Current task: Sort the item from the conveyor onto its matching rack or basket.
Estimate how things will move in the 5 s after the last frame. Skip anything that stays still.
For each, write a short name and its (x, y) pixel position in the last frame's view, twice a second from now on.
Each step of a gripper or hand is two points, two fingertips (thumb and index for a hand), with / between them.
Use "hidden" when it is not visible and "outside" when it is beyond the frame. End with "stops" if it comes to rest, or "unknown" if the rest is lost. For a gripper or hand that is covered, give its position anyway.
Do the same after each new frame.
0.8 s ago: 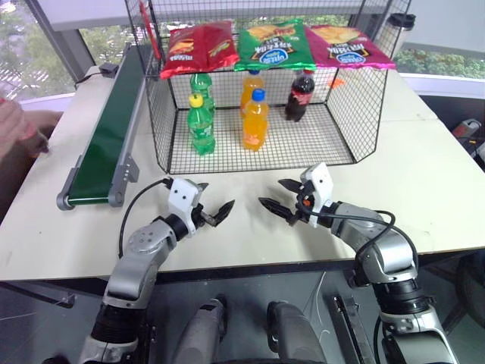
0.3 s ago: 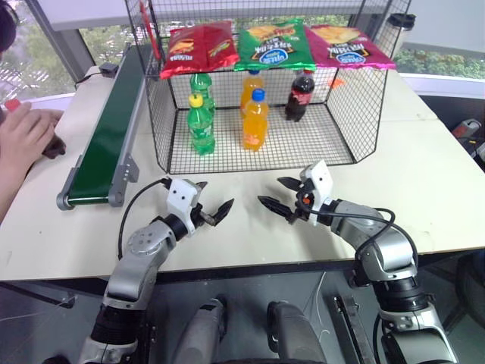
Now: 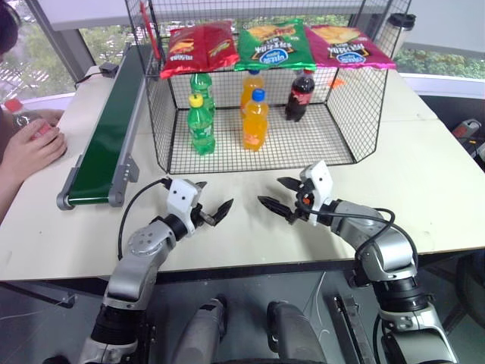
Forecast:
cola bottle with red cap: (36, 130) (36, 130) (84, 67) (116, 48) (116, 60) (109, 77) (97, 99) (83, 128) (91, 153) (160, 165) (228, 178)
left gripper: (208, 182)/(233, 198) (207, 184)/(233, 200) (205, 185)/(232, 201) (205, 182)/(231, 199) (183, 155)/(214, 175) (90, 164)/(130, 169) (69, 165)/(112, 166) (68, 161)/(112, 162) (85, 162)/(123, 166) (152, 172)/(183, 184) (219, 182)/(244, 201)
right gripper: (257, 196)/(277, 178) (257, 196)/(277, 178) (256, 196)/(276, 178) (251, 196)/(270, 175) (240, 200)/(255, 173) (231, 202)/(242, 170) (229, 205)/(240, 172) (229, 205)/(240, 172) (230, 202)/(242, 170) (232, 193)/(247, 161) (235, 184)/(252, 153)
human hand: (43, 120)/(58, 129) (48, 124)/(57, 136) (83, 56)/(99, 59) (109, 38)/(127, 37) outside outside outside outside outside outside outside

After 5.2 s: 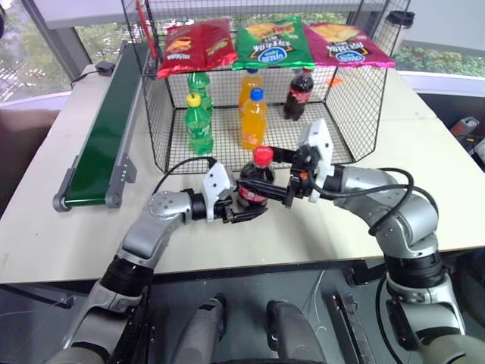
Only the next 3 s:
cola bottle with red cap: (255, 183) (256, 180) (269, 162) (298, 131) (306, 125) stops
left gripper: (246, 187)/(268, 209) (246, 181)/(268, 204) (233, 173)/(258, 194) (202, 176)/(231, 189) (197, 176)/(227, 187) (199, 176)/(228, 188) (204, 180)/(231, 195)
right gripper: (236, 180)/(254, 149) (241, 160)/(249, 147) (256, 140)/(265, 129) (288, 103)/(302, 95) (297, 99)/(312, 91) (287, 113)/(311, 104) (270, 180)/(290, 161)

